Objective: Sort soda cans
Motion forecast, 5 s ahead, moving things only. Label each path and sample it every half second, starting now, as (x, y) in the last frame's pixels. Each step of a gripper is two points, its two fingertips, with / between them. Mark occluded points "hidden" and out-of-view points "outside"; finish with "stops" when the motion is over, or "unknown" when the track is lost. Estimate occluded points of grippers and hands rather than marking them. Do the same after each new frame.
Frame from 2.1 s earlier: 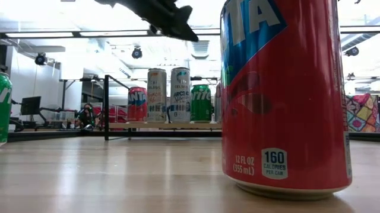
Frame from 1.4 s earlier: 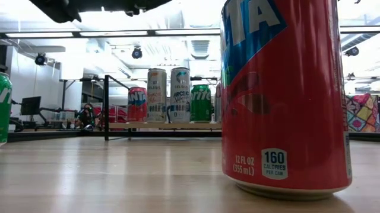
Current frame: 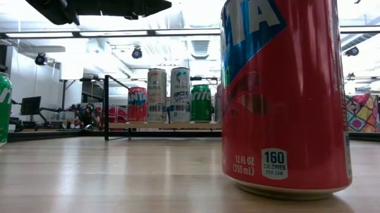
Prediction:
robot's right gripper: (229, 80)/(229, 80) (231, 77)/(231, 77) (226, 69)/(226, 69) (232, 77)/(232, 77) (236, 80)/(236, 80) (235, 76)/(235, 76) (215, 60)/(215, 60) (217, 73)/(217, 73) (215, 77)/(215, 77) (217, 77)/(217, 77) (216, 84)/(216, 84)

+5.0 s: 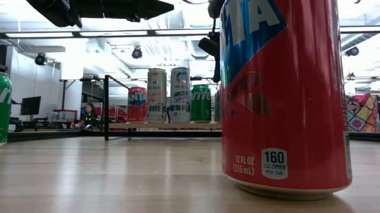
robot's right gripper: (216, 84)/(216, 84) (214, 78)/(214, 78) (237, 69)/(237, 69) (239, 74)/(239, 74) (238, 78)/(238, 78) (235, 81)/(235, 81) (232, 75)/(232, 75) (230, 79)/(230, 79) (234, 80)/(234, 80) (237, 82)/(237, 82) (233, 73)/(233, 73)

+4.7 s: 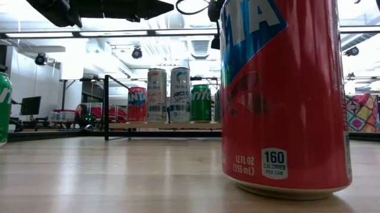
robot's left gripper: (173, 7)/(173, 7) (173, 8)/(173, 8) (173, 8)/(173, 8) outside outside outside outside outside outside outside outside
robot's right gripper: (237, 82)/(237, 82) (232, 67)/(232, 67) (236, 78)/(236, 78) (228, 52)/(228, 52) (228, 27)/(228, 27) (242, 32)/(242, 33) (242, 36)/(242, 36) (238, 36)/(238, 36) (235, 30)/(235, 30) (232, 21)/(232, 21) (232, 21)/(232, 21)

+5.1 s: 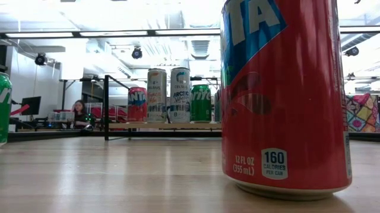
red Fanta can: hidden hidden hidden hidden hidden hidden hidden hidden (84, 33) (124, 56) (129, 68)
robot's left gripper: outside outside outside outside outside outside outside outside (96, 31)/(75, 25) (130, 55)/(119, 54) (135, 65)/(125, 64)
robot's right gripper: (232, 21)/(232, 21) (233, 21)/(233, 21) (233, 22)/(233, 22) (234, 23)/(234, 23) (234, 23)/(234, 23) (234, 23)/(234, 23) (234, 23)/(234, 23) (235, 24)/(235, 24) (243, 32)/(243, 32) stops

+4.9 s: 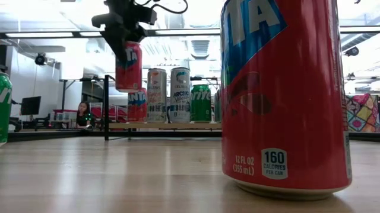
red Fanta can: (129, 67) (130, 72) (130, 81) (129, 89) (129, 96) (130, 96) (130, 97) (130, 97) stops
robot's left gripper: (134, 64)/(124, 63) (135, 70)/(125, 68) (134, 79)/(124, 79) (133, 89)/(124, 89) (134, 91)/(125, 92) (134, 91)/(126, 92) (134, 92)/(126, 93) (133, 92)/(126, 94) (132, 96)/(125, 98) (134, 95)/(126, 99) (137, 90)/(128, 94)

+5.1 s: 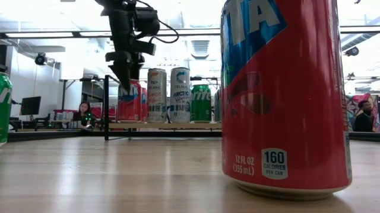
robot's left gripper: (137, 88)/(128, 91) (139, 67)/(133, 67) (135, 43)/(135, 42) (125, 73)/(125, 73) (125, 89)/(125, 89) (127, 87)/(127, 87) (128, 86)/(128, 86) (128, 84)/(128, 84) (132, 82)/(132, 82) (127, 86)/(127, 86) (128, 84)/(128, 84)

